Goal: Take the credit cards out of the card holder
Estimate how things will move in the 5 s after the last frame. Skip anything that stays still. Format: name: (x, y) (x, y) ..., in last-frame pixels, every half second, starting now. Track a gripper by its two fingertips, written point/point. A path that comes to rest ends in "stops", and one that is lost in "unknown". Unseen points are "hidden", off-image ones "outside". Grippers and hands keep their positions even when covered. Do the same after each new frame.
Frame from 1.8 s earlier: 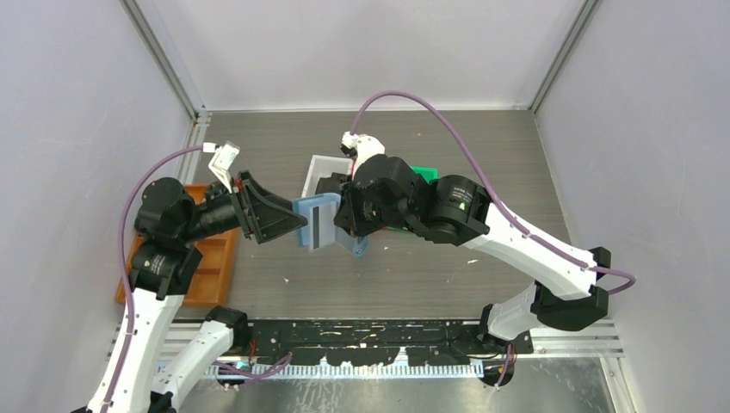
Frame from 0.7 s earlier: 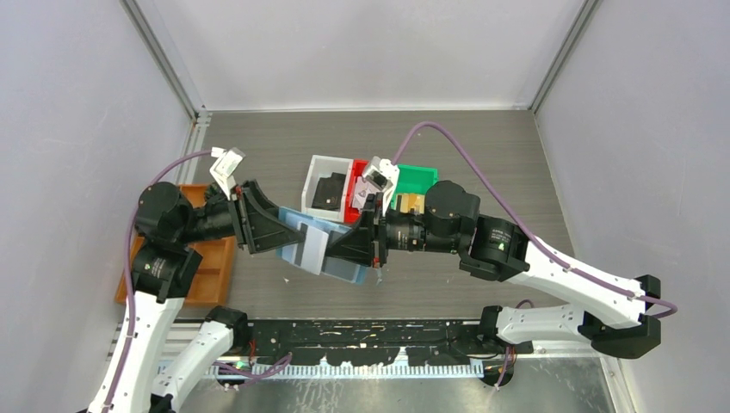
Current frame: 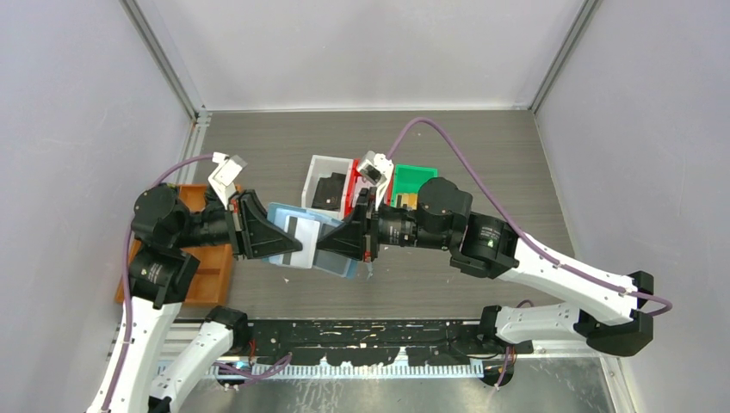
blue card holder: (311, 241) (316, 230) (314, 217) (311, 214) (313, 213) (317, 214) (317, 214) (317, 213) (318, 212) (315, 219) (315, 220)
white card with black stripe: (300, 242) (304, 232) (304, 220) (303, 218) (305, 217) (318, 219) (325, 219) (340, 214) (375, 195) stops
robot's left gripper: (304, 240)/(303, 242) (308, 227)/(308, 229) (307, 219)/(308, 220) (307, 219)/(308, 220) (309, 218)/(309, 219) (311, 218)/(312, 218) (311, 216)/(311, 217) (310, 217)/(310, 218) (308, 215)/(308, 216) (304, 222)/(305, 224) (304, 223)/(304, 225)
robot's right gripper: (317, 242)/(318, 240) (350, 200)/(360, 192) (329, 204)/(331, 202) (319, 220)/(321, 219) (316, 219)/(316, 219) (326, 222)/(326, 222) (324, 219)/(324, 217) (338, 214)/(338, 214) (377, 186)/(377, 186) (369, 192)/(369, 192) (362, 181)/(364, 181)

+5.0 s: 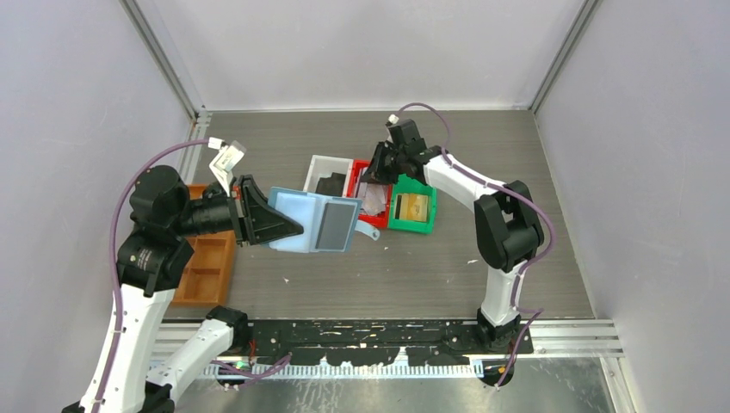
blue card holder: (315, 220) (315, 220) (314, 217) (314, 217) (311, 217) (311, 217) (309, 217) (305, 216) (301, 215) (303, 214) (307, 219)
robot's right gripper: (362, 181)/(364, 182) (367, 182)/(376, 184) (367, 173)/(376, 173) (369, 214)/(365, 205) (353, 221)/(353, 217) (352, 220)/(352, 217) (345, 222)/(347, 217) (337, 224)/(339, 218) (335, 222)/(333, 215) (335, 225)/(333, 219) (335, 238)/(330, 229)

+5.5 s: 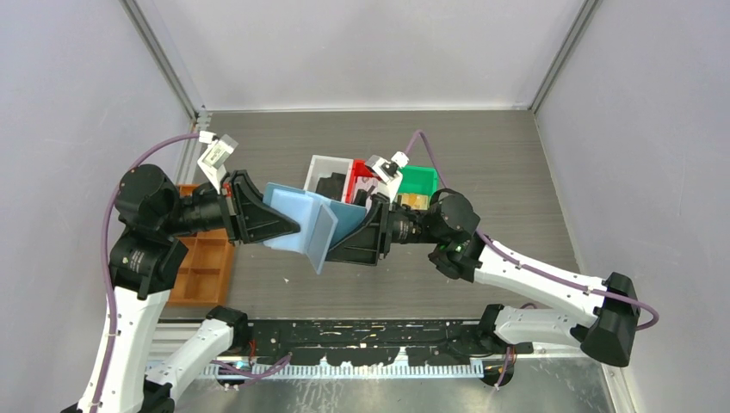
robot's right gripper: (322, 253)/(316, 243) (328, 260)/(320, 248) (329, 260)/(322, 251) (330, 260)/(322, 250) (330, 260)/(323, 251) (329, 259)/(325, 253) (332, 258)/(328, 251) stops

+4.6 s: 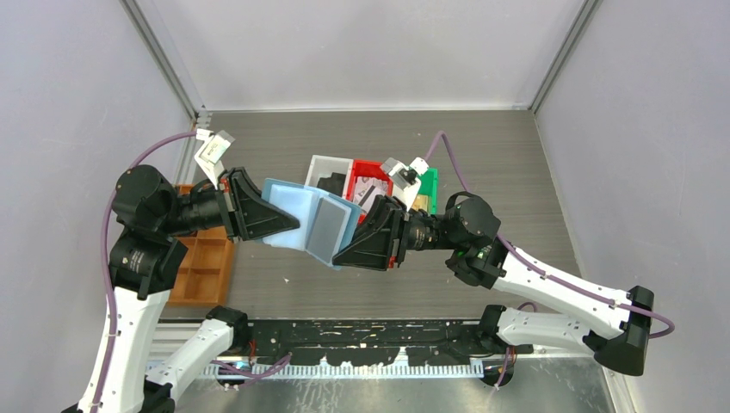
blue card holder: (310, 221) (309, 219) (309, 214) (309, 205) (306, 196) (304, 192) (301, 195) (300, 208) (301, 219) (307, 220) (310, 217)
robot's left gripper: (301, 217)/(301, 219) (301, 216)/(301, 218) (300, 211)/(300, 213) (300, 206)/(300, 207) (298, 197)/(299, 199) (298, 197)/(299, 199) (299, 204)/(299, 206) (299, 214)/(299, 217) (297, 225)/(297, 227) (300, 218)/(300, 221) (300, 218)/(300, 221)
robot's right gripper: (332, 256)/(330, 251) (332, 253)/(330, 250) (331, 244)/(331, 241) (331, 232)/(331, 231) (331, 216)/(331, 215) (327, 205)/(327, 205) (328, 200)/(330, 200) (310, 208)/(320, 204) (303, 225)/(313, 214) (316, 242)/(316, 224) (307, 239)/(311, 226)

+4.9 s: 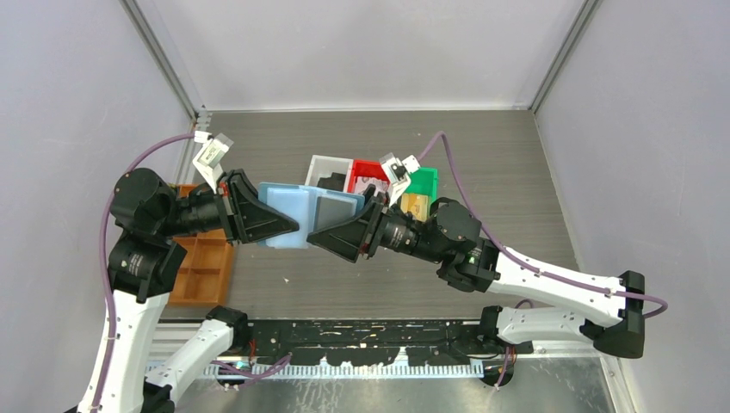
robot's right gripper: (307, 235)/(311, 224) (371, 239)/(368, 225) (347, 232)/(352, 222) (356, 225)/(363, 214) (352, 222)/(359, 213) (351, 221)/(357, 213) (347, 223)/(354, 214) (339, 218)/(349, 208) (337, 217)/(349, 205) (335, 217)/(347, 206) (331, 235)/(341, 217)

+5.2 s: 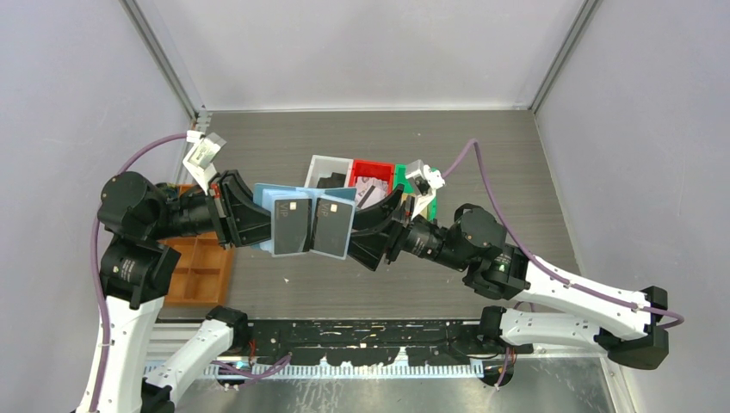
blue card holder: (303, 220) (304, 219) (304, 221) (304, 225) (303, 229) (306, 230) (325, 234) (319, 231) (316, 228) (313, 222) (311, 214)
robot's left gripper: (296, 221)/(296, 223) (296, 221)/(296, 223) (296, 222)/(295, 224) (294, 229)/(293, 232) (293, 231)/(292, 234) (295, 229)/(292, 237) (301, 240)/(296, 256) (300, 239)/(297, 249) (305, 228)/(305, 231) (307, 222)/(307, 224) (306, 215)/(307, 216)
robot's right gripper: (331, 238)/(340, 218) (357, 228)/(369, 211) (365, 212)/(382, 178) (310, 201)/(315, 176) (319, 220)/(308, 198) (316, 219)/(316, 219) (334, 224)/(334, 223) (333, 223)/(334, 222) (320, 219)/(323, 214) (359, 179)/(368, 174) (326, 207)/(329, 207)

